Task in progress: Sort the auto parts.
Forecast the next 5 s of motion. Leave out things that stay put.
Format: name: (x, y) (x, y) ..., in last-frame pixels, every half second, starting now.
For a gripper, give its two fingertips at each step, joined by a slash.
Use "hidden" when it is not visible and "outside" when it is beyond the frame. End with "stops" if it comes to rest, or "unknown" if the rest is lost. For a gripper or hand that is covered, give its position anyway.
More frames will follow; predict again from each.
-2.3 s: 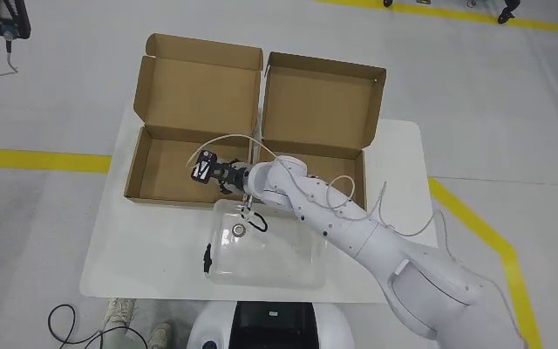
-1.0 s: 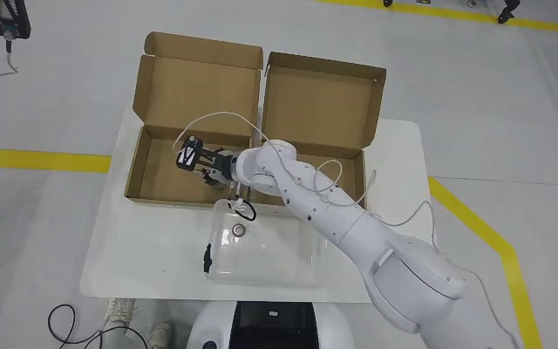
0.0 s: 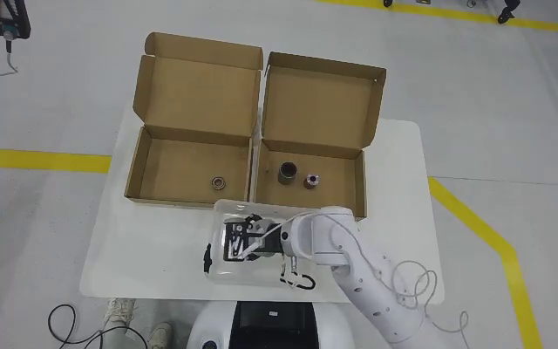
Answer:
metal roller bearing: hidden hidden hidden hidden hidden hidden (221, 208) (228, 179) (239, 132) (240, 114) (228, 140)
robot's right gripper: (226, 252)/(228, 227) (237, 253)/(240, 228) (236, 250)/(239, 223) (235, 245)/(238, 219) (235, 234)/(236, 228) (231, 233)/(232, 227) (217, 232)/(219, 225) (219, 182)/(222, 172) (231, 131)/(235, 118) (235, 121)/(240, 106) (224, 142)/(228, 128)

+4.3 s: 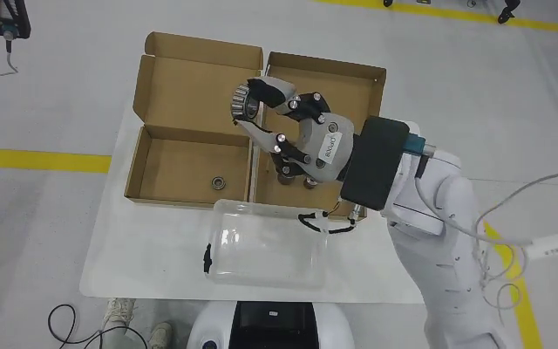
metal roller bearing: (245, 103) (233, 130) (223, 159) (217, 172) hidden hidden hidden (225, 174) stops
robot's right gripper: (237, 121)/(242, 106) (232, 127)/(237, 112) (216, 176)/(218, 165) (213, 184)/(214, 176) (201, 169)/(203, 163) (210, 169)/(212, 163) (216, 174)/(218, 169) (215, 180)/(225, 158) (209, 160)/(222, 133) (236, 161)/(258, 126) (270, 174)/(305, 130)

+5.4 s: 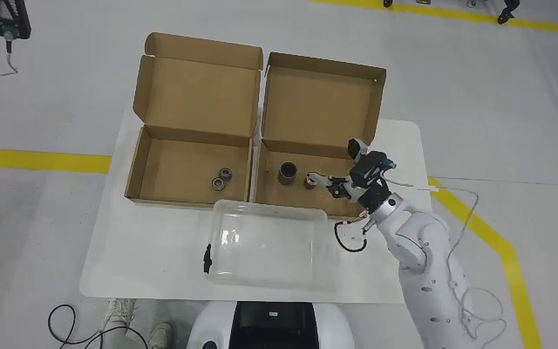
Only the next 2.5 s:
robot's right gripper: (307, 178)/(350, 140) (347, 201)/(400, 168) (367, 211)/(426, 185) (370, 209)/(433, 184) stops

